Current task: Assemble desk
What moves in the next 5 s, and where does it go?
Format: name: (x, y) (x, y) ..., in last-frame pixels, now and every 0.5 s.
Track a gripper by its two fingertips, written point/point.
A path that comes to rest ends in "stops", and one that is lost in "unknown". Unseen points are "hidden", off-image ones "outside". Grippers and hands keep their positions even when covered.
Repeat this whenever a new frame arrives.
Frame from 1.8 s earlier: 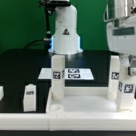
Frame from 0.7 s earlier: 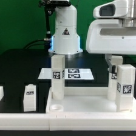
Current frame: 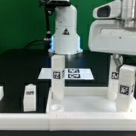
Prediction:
gripper: (124, 73)/outside (130, 73)/(135, 76) (124, 73)/outside (117, 74)/outside (115, 74)/outside (119, 74)/(130, 76) (124, 74)/(125, 76) (120, 73)/(133, 78) (113, 74)/outside (120, 75)/outside (123, 74)/(132, 76)

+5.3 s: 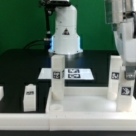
white desk top: (91, 102) (90, 102) (90, 102) (90, 102) (90, 102) (90, 102) (90, 102) (90, 102) (90, 102) (88, 101) (87, 101)
white desk leg: (126, 90) (125, 90) (125, 89) (125, 89) (125, 89) (125, 89) (125, 89) (125, 89) (125, 89) (123, 89) (122, 89)
gripper: (128, 74)/(130, 78) (128, 74)/(129, 79) (119, 56)/(124, 59) (119, 58)/(124, 61) (81, 49)/(95, 47) (62, 52)/(87, 49) (29, 66)/(58, 63) (16, 74)/(45, 72) (12, 84)/(39, 83) (10, 94)/(34, 93) (14, 99)/(37, 100)

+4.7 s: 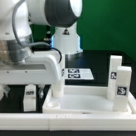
white desk leg: (30, 98) (28, 98) (26, 95) (19, 80) (18, 74) (22, 73) (25, 72) (27, 75) (27, 77) stops
gripper: (12, 96)/(36, 96) (15, 100)/(35, 100) (20, 100)/(30, 100) (8, 81)/(18, 81) (9, 75)/(19, 75) (13, 68)/(21, 68) (19, 72)/(26, 72) (19, 75)/(27, 76) (14, 70)/(30, 71) (12, 75)/(30, 76) (15, 73)/(31, 75)

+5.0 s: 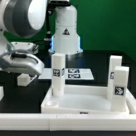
white desk leg: (27, 77) (27, 77) (28, 77) (27, 73) (25, 64) (19, 57) (16, 51) (35, 50) (37, 54) (53, 67) (51, 71)
gripper: (15, 73)/(31, 75) (16, 72)/(31, 76) (19, 74)/(34, 79) (23, 75)/(30, 78) (20, 62)/(27, 63) (14, 53)/(22, 53) (7, 46)/(16, 47) (30, 42)/(41, 43) (31, 45)/(42, 46) (48, 58)/(60, 59) (47, 62)/(58, 63)

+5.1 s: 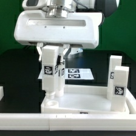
white desk leg: (120, 89) (120, 88) (120, 88) (119, 86) (118, 85) (118, 85) (118, 85) (120, 84) (121, 83) (120, 82) (120, 82)
white desk leg: (58, 74) (57, 73) (55, 73) (54, 73) (53, 73) (53, 73) (53, 73) (53, 74) (53, 75) (51, 75) (50, 76)
white desk leg: (114, 76) (113, 76) (111, 75) (109, 74) (107, 74) (107, 74) (107, 73) (107, 73) (106, 72) (104, 72) (102, 72)
white desk leg: (50, 71) (52, 76) (53, 80) (54, 82) (55, 83) (55, 83) (55, 83) (56, 84) (57, 84) (57, 85) (57, 85)
gripper: (45, 63)/(57, 64) (46, 70)/(58, 71) (49, 71)/(60, 72) (48, 75)/(60, 77) (41, 74)/(66, 77) (41, 71)/(66, 72) (44, 72)/(65, 73) (50, 72)/(59, 73) (60, 74)/(59, 77) (55, 74)/(66, 78) (48, 75)/(73, 76)

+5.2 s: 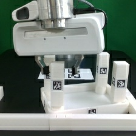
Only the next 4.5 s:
white desk top: (84, 99) (83, 99) (82, 99) (82, 99) (82, 99) (82, 98) (80, 98) (79, 97) stops
white desk leg: (120, 82) (119, 81) (119, 81) (119, 81) (119, 81) (118, 79) (116, 77) (114, 75) stops
white desk leg: (50, 76) (49, 76) (49, 76) (49, 76) (49, 76) (48, 76) (46, 77) stops
white desk leg: (102, 72) (101, 71) (100, 71) (100, 71) (100, 71) (98, 70) (93, 68) (90, 67) stops
white desk leg: (57, 85) (58, 86) (59, 87) (59, 87) (59, 87) (60, 87) (62, 87) (64, 87) (65, 87) (66, 87)
gripper: (47, 74)/(73, 74) (54, 74)/(64, 75) (60, 74)/(61, 78) (53, 74)/(67, 77) (45, 74)/(71, 74) (50, 75)/(72, 75) (59, 75)/(66, 77) (60, 75)/(63, 78) (56, 72)/(76, 75) (51, 73)/(79, 73)

